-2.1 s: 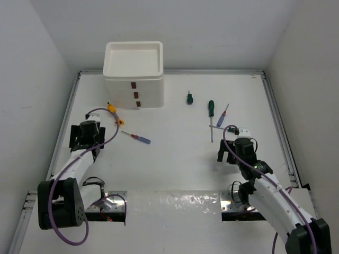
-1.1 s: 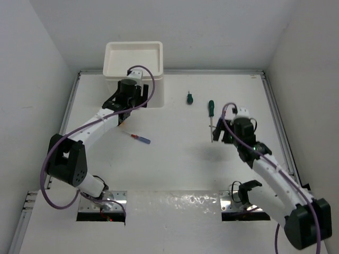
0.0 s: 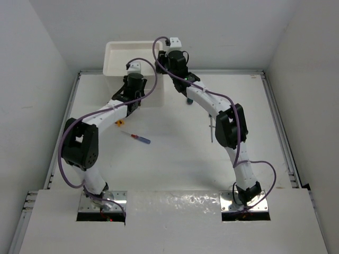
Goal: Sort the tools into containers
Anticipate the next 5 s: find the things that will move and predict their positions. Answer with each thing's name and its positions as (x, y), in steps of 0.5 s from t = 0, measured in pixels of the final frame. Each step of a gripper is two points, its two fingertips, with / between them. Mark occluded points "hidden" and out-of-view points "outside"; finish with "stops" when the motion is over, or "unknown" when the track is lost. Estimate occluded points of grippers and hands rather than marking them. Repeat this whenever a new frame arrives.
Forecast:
robot's left gripper: (133, 87)/(138, 87) (134, 89)/(140, 89) (131, 87)/(137, 87) (129, 85)/(136, 85) (132, 84)/(135, 84) (132, 84)/(137, 84) (134, 83)/(135, 84) (133, 85)/(134, 85) (130, 79)/(134, 80) (129, 83)/(138, 85) (132, 87)/(135, 88)

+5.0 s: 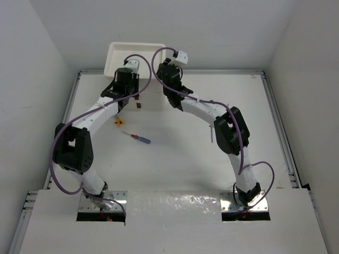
white drawer with brown handle: (135, 86) (135, 86) (134, 86) (132, 90) (131, 96) (130, 99) stops
stubby green screwdriver: hidden hidden hidden hidden hidden hidden hidden (190, 98) (193, 100) (180, 101) (144, 97)
robot's left gripper: (132, 87)/(136, 88) (133, 86)/(135, 86) (133, 87)/(134, 87) (131, 95)/(132, 95) (128, 106)/(129, 106) (120, 106)/(137, 113) (90, 71)/(117, 79) (76, 70)/(103, 75) (78, 72)/(103, 76) stops
robot's right gripper: (161, 66)/(164, 67) (161, 66)/(164, 67) (161, 66)/(164, 68) (159, 68)/(163, 69) (159, 69)/(163, 70) (159, 69)/(163, 70) (160, 76)/(175, 76) (192, 83)/(204, 83) (190, 99)/(193, 98) (190, 82)/(195, 80) (139, 96)/(141, 91)

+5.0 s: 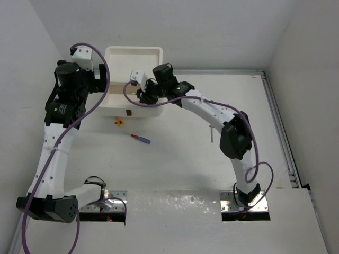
white drawer cabinet: (133, 79) (135, 80) (139, 83) stops
white drawer with brown handle: (130, 100) (131, 103) (133, 106) stops
stubby green screwdriver: (141, 97) (139, 103) (140, 106) (140, 106) stops
long green screwdriver: (211, 117) (211, 117) (211, 117) (211, 117) (207, 117) (187, 102) (145, 75) (131, 84) (133, 94) (131, 98) (130, 99)
robot's left gripper: (77, 75)/(103, 77) (81, 79)/(106, 82) (82, 79)/(107, 82) (83, 79)/(107, 82) (84, 80)/(108, 84) (85, 80)/(109, 84) (78, 70)/(102, 70) (89, 73)/(110, 73) (97, 73)/(113, 72) stops
robot's right gripper: (140, 100)/(142, 94) (139, 104)/(144, 90) (178, 68)/(183, 65) (203, 100)/(215, 99) (205, 108)/(207, 108) (191, 89)/(194, 88) (134, 62)/(137, 58) (123, 78)/(125, 74) (119, 90)/(121, 86) (120, 91)/(123, 85) (123, 94)/(129, 85)

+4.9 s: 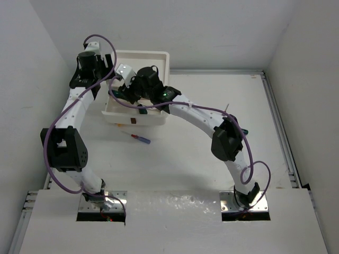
robot's left gripper: (97, 71)/(112, 70) (97, 72)/(113, 71) (98, 72)/(113, 70) (103, 72)/(111, 71) (109, 70)/(111, 70) stops
robot's right gripper: (123, 94)/(129, 85) (122, 95)/(127, 86) (120, 93)/(125, 84) (123, 99)/(126, 91) (132, 102)/(135, 95) (133, 102)/(134, 101) (135, 102)/(135, 102) (136, 104)/(141, 97) (149, 99)/(160, 88) (233, 97)/(249, 103) (236, 124)/(245, 136)

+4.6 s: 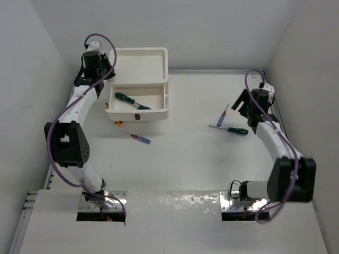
medium green screwdriver: (231, 130) (232, 130) (232, 130) (230, 123) (198, 91) (152, 86) (142, 98) (143, 104) (147, 105) (147, 105) (147, 100)
robot's right gripper: (235, 105)/(249, 112) (236, 125)/(245, 137) (240, 129)/(242, 133) (242, 115)/(245, 119) (202, 80)/(206, 83) (156, 75)/(161, 77) (143, 89)/(147, 91) (140, 85)/(153, 88) (142, 103)/(153, 99) (132, 121)/(141, 117) (137, 113)/(137, 113)

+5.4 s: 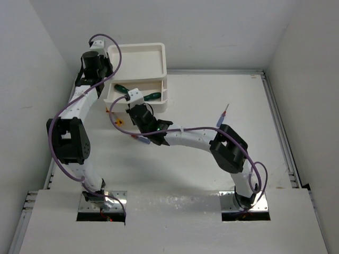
white drawer with brown handle: (136, 96) (137, 89) (137, 86) stops
robot's left gripper: (109, 66)/(112, 66) (109, 66)/(112, 66) (110, 66)/(112, 66) (110, 65)/(112, 65) (110, 65)/(113, 65) (110, 64)/(113, 64) (110, 64)/(113, 64) (110, 65)/(113, 64) (109, 65)/(114, 65) (104, 65)/(121, 64) (81, 67)/(101, 63)
robot's right gripper: (135, 107)/(136, 107) (148, 90)/(149, 90) (144, 87)/(145, 87) (141, 100)/(149, 98) (135, 97)/(141, 96) (139, 97)/(139, 97) (143, 102)/(143, 102) (142, 118)/(143, 118) (145, 128)/(155, 123) (177, 121)/(193, 117) (213, 103)/(228, 107)

